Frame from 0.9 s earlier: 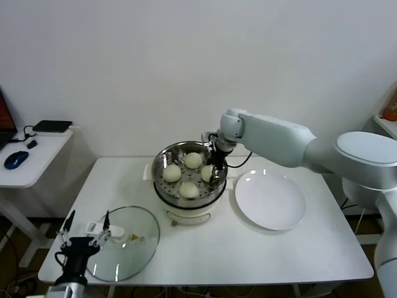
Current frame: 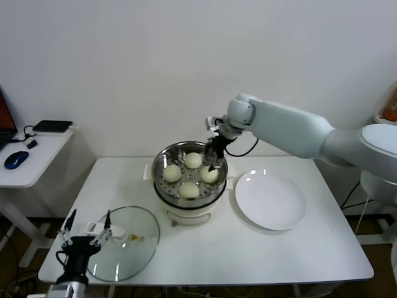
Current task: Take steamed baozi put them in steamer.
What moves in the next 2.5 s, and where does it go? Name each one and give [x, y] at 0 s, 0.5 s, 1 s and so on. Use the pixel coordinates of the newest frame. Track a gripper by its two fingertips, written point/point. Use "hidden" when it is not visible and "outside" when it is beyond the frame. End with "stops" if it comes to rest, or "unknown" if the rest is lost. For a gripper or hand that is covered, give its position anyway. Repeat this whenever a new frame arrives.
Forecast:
robot's right gripper: [207, 154]/[210, 174] [208, 130]/[208, 151] [232, 115]/[222, 136] [255, 130]/[236, 146] [273, 168]/[249, 177] [282, 198]/[257, 204]

